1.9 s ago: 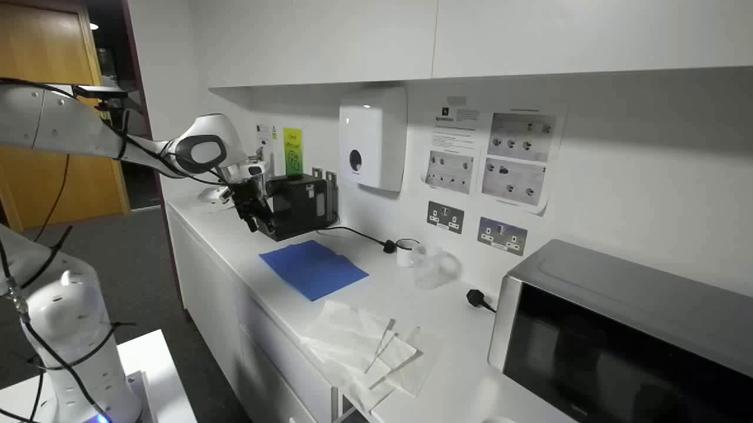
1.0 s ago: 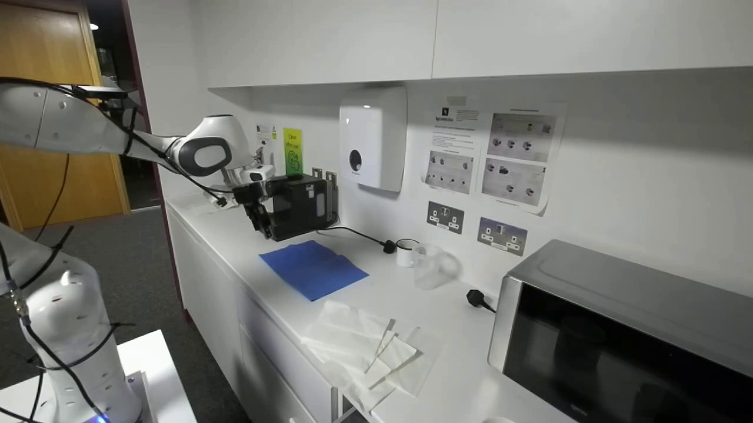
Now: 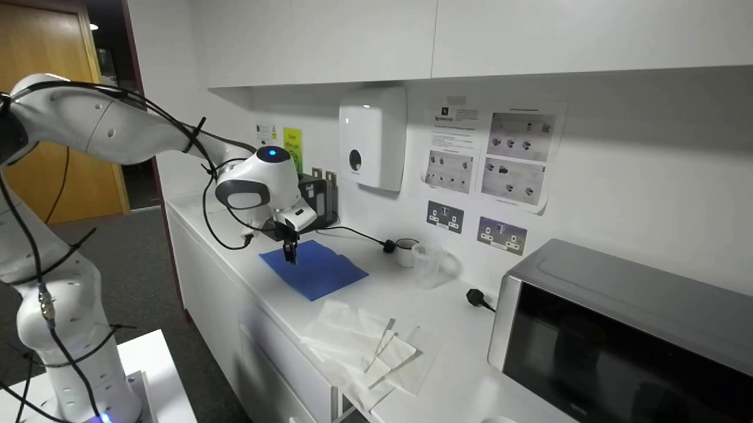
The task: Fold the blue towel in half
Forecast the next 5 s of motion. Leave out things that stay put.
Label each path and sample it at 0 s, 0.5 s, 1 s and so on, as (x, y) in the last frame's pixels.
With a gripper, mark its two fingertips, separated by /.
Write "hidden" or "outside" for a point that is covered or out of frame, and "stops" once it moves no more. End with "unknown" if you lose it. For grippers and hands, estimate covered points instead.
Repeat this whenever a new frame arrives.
gripper: (295, 264)/(297, 242) (307, 276)/(309, 254) (312, 286)/(313, 265) (311, 285)/(312, 264) (311, 285)/(312, 264) (310, 287)/(311, 265) (308, 294)/(310, 271) (303, 296)/(309, 272) (303, 302)/(309, 278) stops

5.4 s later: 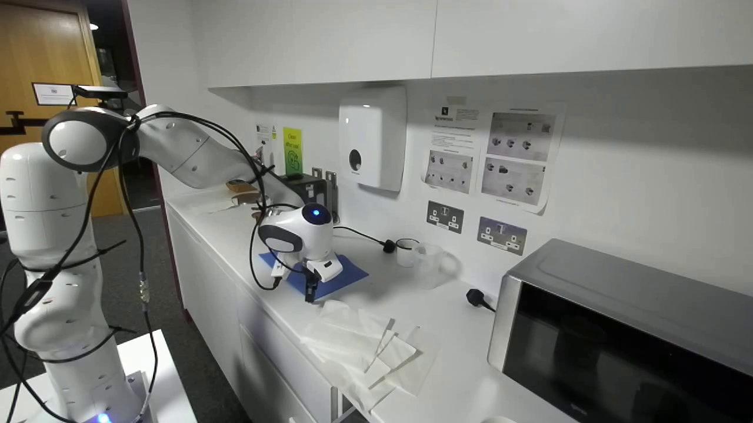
gripper: (310, 302)/(315, 278) (312, 302)/(316, 278) (312, 302)/(316, 279) (312, 303)/(316, 279) (313, 301)/(316, 284) (313, 296)/(314, 292) stops

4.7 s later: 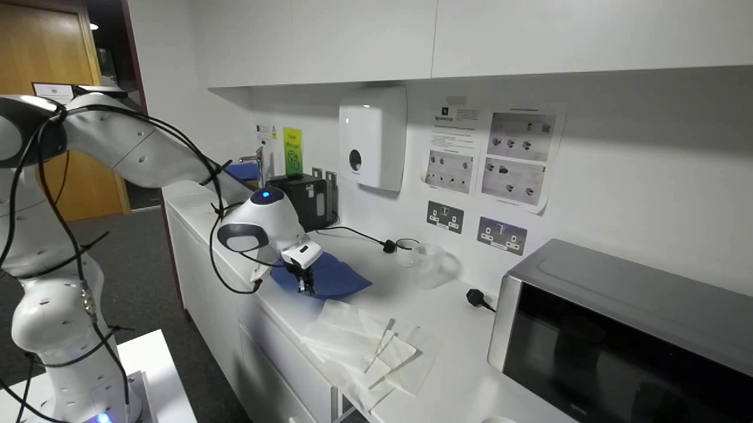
blue towel: (315, 273) (314, 273) (313, 270) (309, 266) (302, 264) (302, 264) (303, 262) (303, 261) stops
gripper: (314, 293)/(314, 293) (313, 288)/(313, 288) (314, 271)/(314, 271) (309, 254)/(309, 254) (302, 248)/(302, 248) (296, 244)/(296, 244) (292, 240)/(292, 240) stops

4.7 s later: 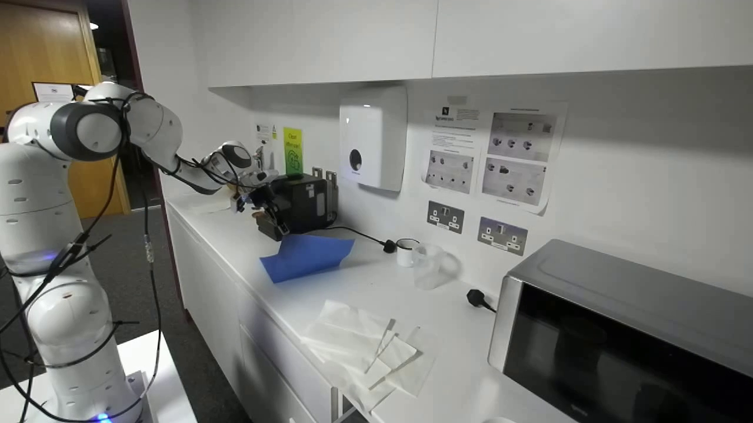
gripper: (287, 234)/(287, 234) (288, 240)/(288, 240) (283, 241)/(283, 241) (285, 237)/(285, 237) (283, 237)/(283, 237) (283, 237)/(283, 237) (283, 237)/(283, 237) (281, 237)/(281, 237) (277, 234)/(277, 234) (274, 233)/(274, 233) (271, 233)/(270, 233)

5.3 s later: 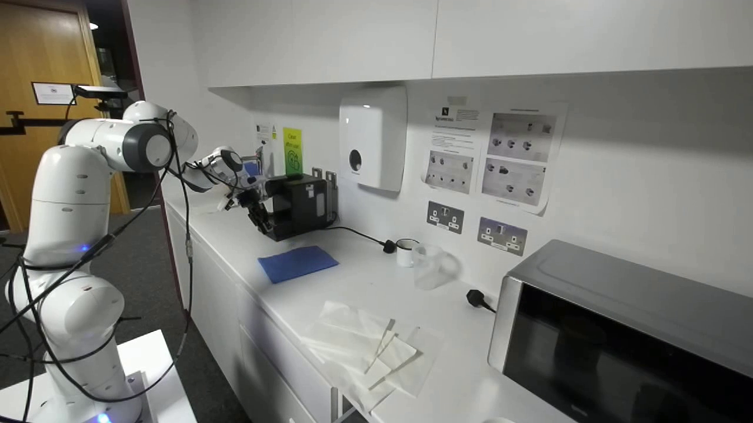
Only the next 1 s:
gripper: (271, 231)/(267, 233) (270, 222)/(264, 227) (260, 211)/(260, 212)

